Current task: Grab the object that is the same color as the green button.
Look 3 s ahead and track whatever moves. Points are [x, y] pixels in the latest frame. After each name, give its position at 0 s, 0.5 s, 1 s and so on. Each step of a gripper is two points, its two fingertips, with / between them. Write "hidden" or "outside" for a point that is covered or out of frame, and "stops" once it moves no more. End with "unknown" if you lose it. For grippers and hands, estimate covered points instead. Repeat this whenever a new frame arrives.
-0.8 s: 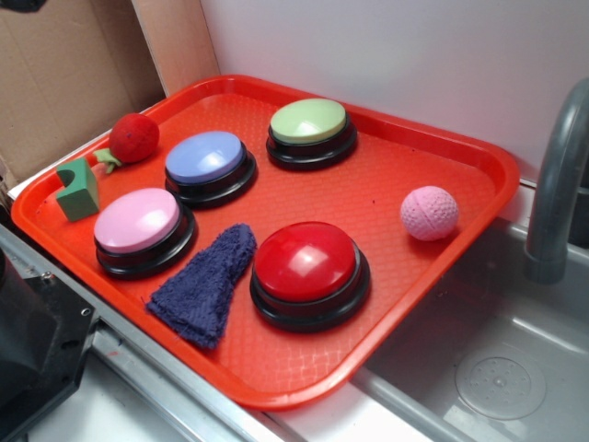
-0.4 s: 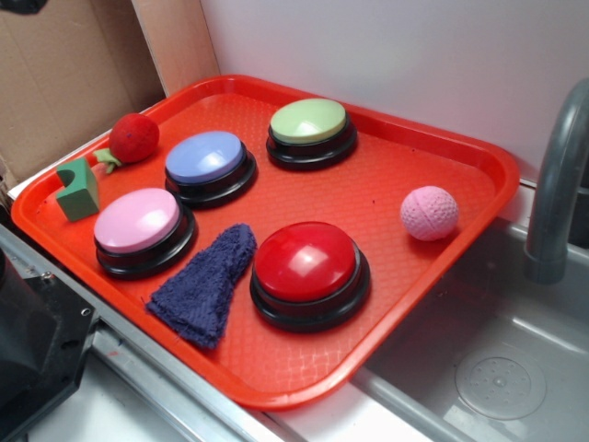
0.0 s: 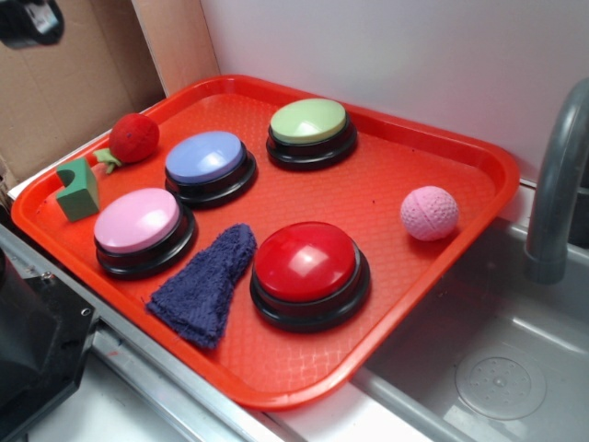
green arch block: [78, 189] [78, 189] [78, 189] [78, 189] [74, 182] [70, 160] [69, 117]
robot's right gripper: outside/[40, 41] outside/[72, 96] [18, 154]/[87, 135] [41, 197]/[104, 181] [68, 205]/[108, 194] [72, 176]/[103, 170] [101, 108]/[133, 106]

